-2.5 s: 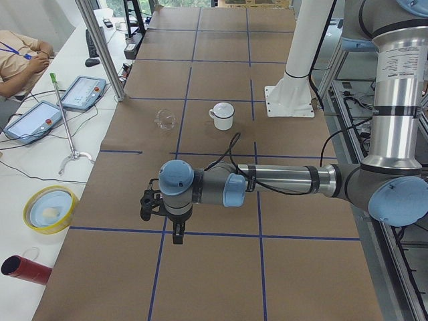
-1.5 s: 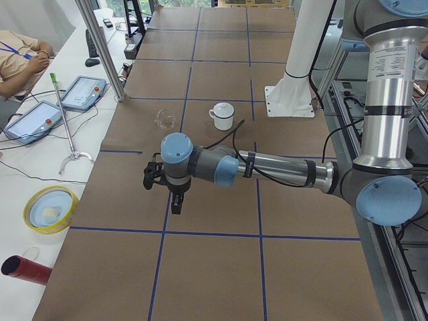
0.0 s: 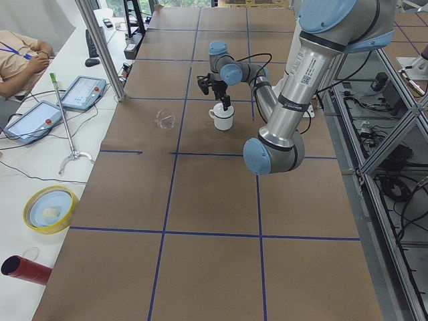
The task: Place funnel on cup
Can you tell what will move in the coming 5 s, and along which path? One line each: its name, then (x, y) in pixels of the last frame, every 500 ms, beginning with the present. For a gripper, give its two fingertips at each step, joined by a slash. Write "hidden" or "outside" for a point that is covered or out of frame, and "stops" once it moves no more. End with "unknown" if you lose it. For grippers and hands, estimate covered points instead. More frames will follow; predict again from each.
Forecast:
white round lid: (223, 110) (223, 110) (223, 110) (220, 115) (215, 122) (210, 130) (213, 135) (220, 139) (227, 143) stops
robot's left gripper: (226, 111)/(218, 101) (228, 111)/(222, 102) (227, 109)/(223, 105) (224, 105)/(221, 101) (212, 99)/(209, 94) (212, 124)/(209, 120) (218, 137)/(215, 132) (227, 141)/(224, 136) (230, 141)/(227, 137) (232, 143)/(226, 135) (215, 135)/(207, 123)

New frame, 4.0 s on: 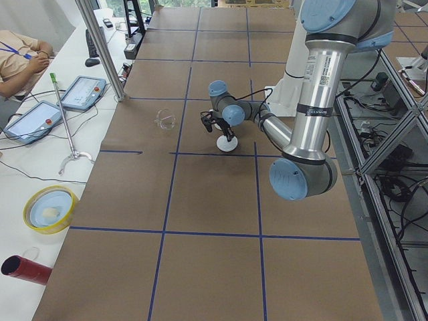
clear funnel: (165, 120) (165, 120) (165, 120) (165, 120) (165, 120) (165, 120) (165, 120) (164, 121) (161, 123) (166, 115) (170, 107)
robot's left gripper: (230, 141)/(227, 137) (232, 143)/(226, 135) (217, 135)/(208, 124) (192, 125)/(181, 113) (170, 120)/(157, 108) (162, 120)/(148, 108) (163, 120)/(150, 109) (163, 119)/(151, 108) (159, 116)/(154, 112) (157, 113)/(156, 113) (156, 103)/(155, 103)

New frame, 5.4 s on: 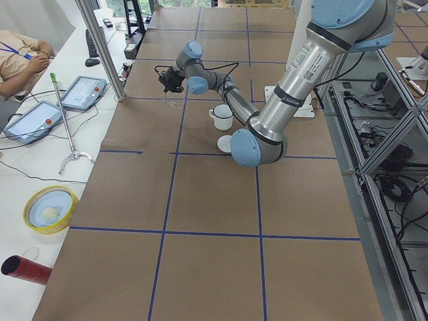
clear funnel: (175, 100) (193, 100) (211, 100) (223, 101) (223, 106) stops
robot's left gripper: (168, 92)/(167, 92) (191, 90)/(191, 90) (208, 92)/(208, 91) (215, 97)/(215, 97) (215, 102)/(215, 102) (217, 104)/(216, 104) (220, 104)/(213, 100) (213, 103)/(205, 93) (192, 118)/(189, 105) (178, 155)/(180, 138) (182, 204)/(186, 182)

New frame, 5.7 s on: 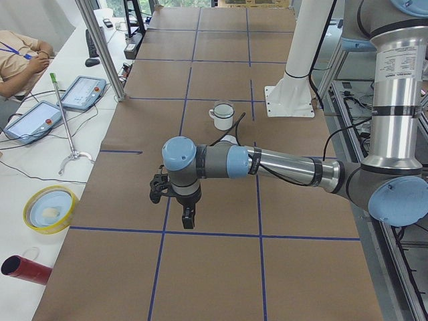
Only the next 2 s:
robot's left gripper: (192, 225)/(195, 201) (192, 222)/(196, 198) (194, 218)/(197, 194) (192, 214)/(196, 190) (190, 212)/(194, 188)

